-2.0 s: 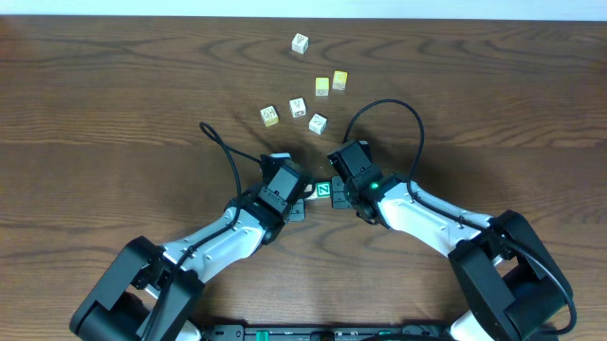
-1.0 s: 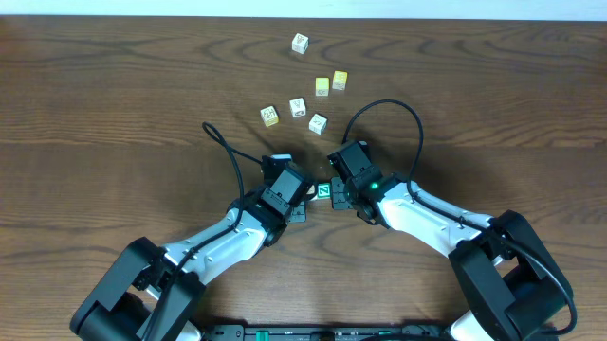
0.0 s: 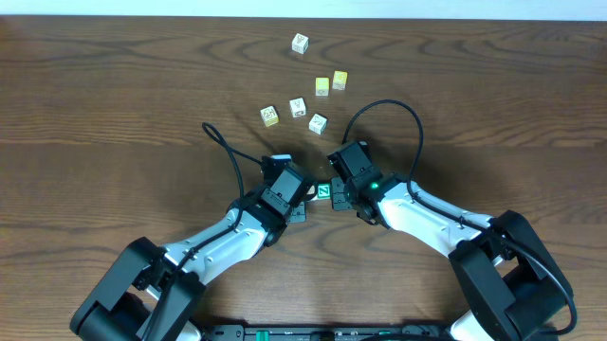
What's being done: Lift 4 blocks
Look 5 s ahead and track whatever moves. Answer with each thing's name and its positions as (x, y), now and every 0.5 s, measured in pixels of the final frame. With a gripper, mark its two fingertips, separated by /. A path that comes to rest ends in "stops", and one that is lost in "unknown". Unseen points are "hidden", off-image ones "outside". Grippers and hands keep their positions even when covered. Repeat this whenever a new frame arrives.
robot's right gripper: (343, 190)/(343, 190) (343, 190)/(343, 190) (343, 190)/(343, 190) (344, 191)/(344, 191) (345, 191)/(346, 191) (345, 191)/(345, 191) (348, 191)/(348, 191) (348, 191)/(348, 191) (349, 192)/(349, 192) (355, 189)/(355, 189) (356, 190)/(356, 190)

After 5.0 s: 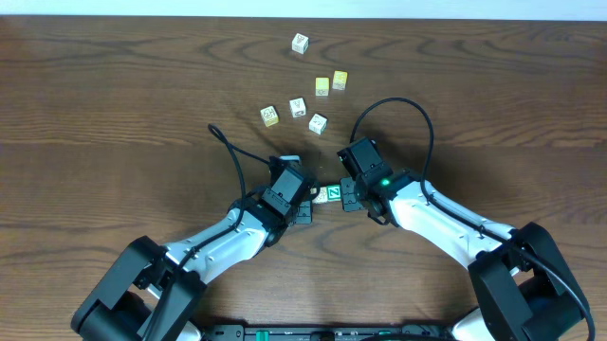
robot's left gripper: (298, 198)/(300, 198) (298, 198)/(300, 198) (297, 198)/(298, 198) (297, 198)/(298, 198) (293, 196)/(294, 196) (292, 196)/(294, 196) (293, 196)/(295, 196) (295, 196)/(296, 196) (294, 196)/(295, 196) (292, 196)/(295, 196) (283, 194)/(297, 194)

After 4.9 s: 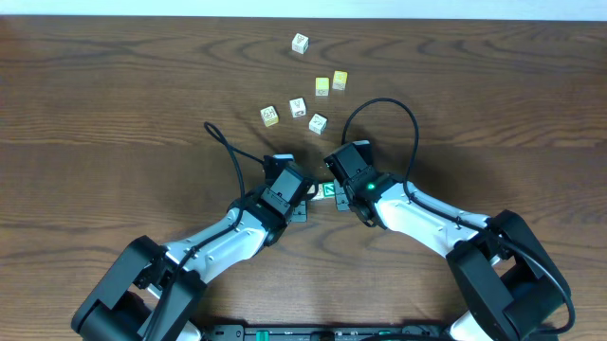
white block with blue side: (316, 191) (316, 191) (315, 192) (314, 192) (312, 193) (311, 194) (310, 194) (309, 194) (306, 195) (301, 196) (301, 196)
green Z block: (329, 189) (330, 190) (330, 191) (327, 192) (325, 192) (324, 193) (323, 193) (323, 193) (319, 194) (314, 195) (314, 195)
robot's left gripper: (285, 195)/(297, 195) (281, 194)/(299, 194) (288, 195)/(297, 195) (292, 196)/(293, 196) (289, 198)/(291, 198) (288, 198)/(290, 198) (286, 198)/(288, 198) (285, 198)/(287, 198) (283, 198)/(285, 198) (276, 196)/(277, 196) (276, 196)/(277, 196)
robot's right gripper: (352, 187)/(355, 187) (356, 186)/(356, 186) (353, 188)/(353, 188) (350, 189)/(350, 189) (348, 189)/(348, 189) (347, 189)/(347, 189) (345, 190)/(345, 190) (344, 190)/(344, 190) (343, 191)/(343, 191) (337, 196)/(337, 196) (337, 196)/(337, 196)

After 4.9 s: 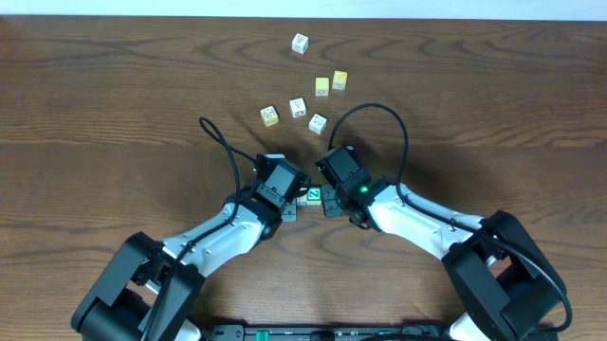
robot's left gripper: (276, 196)/(277, 196) (278, 196)/(280, 196) (279, 196)/(280, 196) (275, 193)/(277, 193) (272, 191)/(274, 191) (245, 179)/(247, 179) (210, 149)/(216, 149) (138, 157)/(176, 148) (64, 207)/(112, 190) (62, 208)/(110, 191) (31, 230)/(75, 201)
robot's right gripper: (337, 196)/(337, 196) (341, 198)/(341, 198) (342, 197)/(342, 197) (341, 197)/(341, 197) (345, 198)/(345, 198) (362, 189)/(362, 189) (383, 164)/(392, 164) (395, 139)/(435, 139) (441, 119)/(500, 131) (440, 130)/(498, 140) (439, 130)/(497, 140)

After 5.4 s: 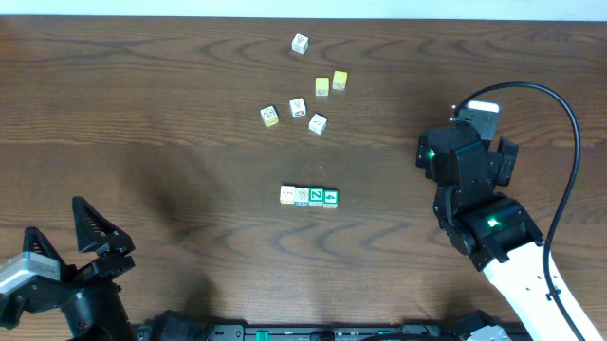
robot's left gripper: (33, 227)/(77, 199) (26, 221)/(75, 195) (61, 195)/(115, 179) (125, 192)/(167, 183) (135, 199)/(175, 192) stops
robot's right gripper: (439, 130)/(497, 140) (439, 131)/(497, 140) (439, 131)/(497, 140) (439, 131)/(497, 140) (439, 131)/(497, 140) (439, 131)/(497, 140) (439, 131)/(497, 141) (511, 143)/(572, 161) (459, 181)/(515, 183) (444, 192)/(496, 194) (444, 192)/(496, 194)

